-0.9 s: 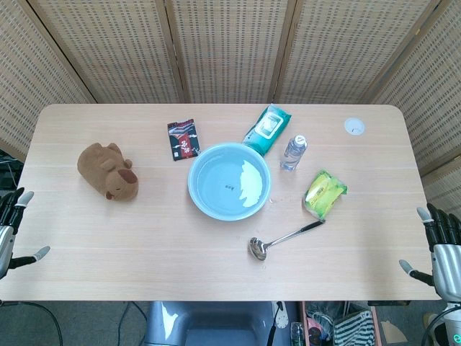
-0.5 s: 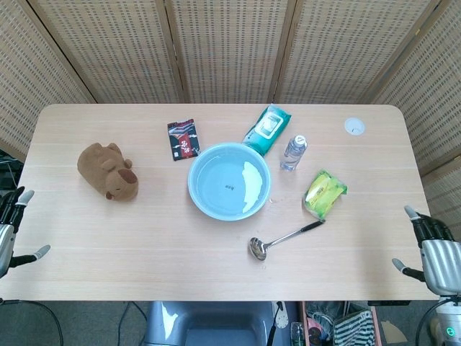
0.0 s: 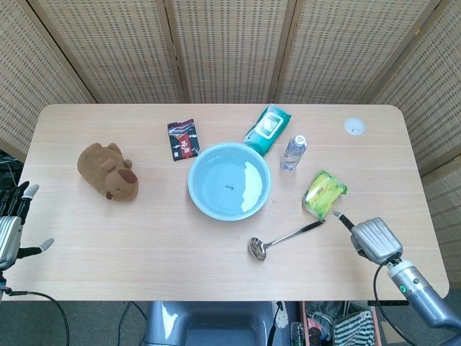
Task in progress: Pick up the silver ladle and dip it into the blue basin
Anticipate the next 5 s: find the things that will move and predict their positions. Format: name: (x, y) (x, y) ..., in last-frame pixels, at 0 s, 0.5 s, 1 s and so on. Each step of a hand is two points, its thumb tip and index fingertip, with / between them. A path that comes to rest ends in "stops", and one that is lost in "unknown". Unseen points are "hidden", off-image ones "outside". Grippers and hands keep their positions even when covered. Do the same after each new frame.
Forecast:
right robot hand: (358, 249)/(335, 212) (331, 241)/(312, 218) (324, 241)/(308, 226) (326, 249)/(310, 240) (323, 254)/(305, 223) (314, 256)/(301, 233) (312, 254)/(303, 234) (310, 253)/(303, 235) (310, 252)/(304, 236) (309, 251)/(304, 237) (307, 247)/(303, 237)

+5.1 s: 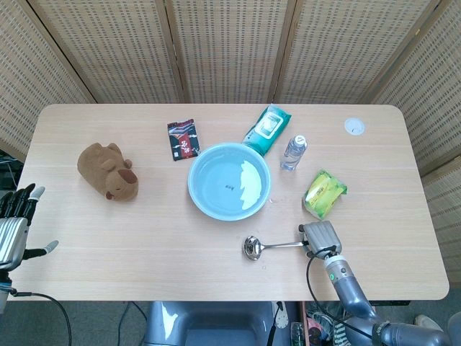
silver ladle with black handle: (283, 245) (283, 242) (274, 228) (266, 190) (261, 167) (262, 159) (260, 165) (255, 174) (258, 177) (264, 173) (267, 173)
right robot hand: (306, 247)/(303, 236) (305, 243)/(303, 232) (299, 227)/(296, 217) (290, 189)/(287, 177) (279, 165)/(276, 156) (273, 159)/(270, 149) (268, 164)/(266, 154) (264, 174)/(261, 164) (273, 178)/(270, 167) (279, 173)/(277, 162) (282, 172)/(279, 160)

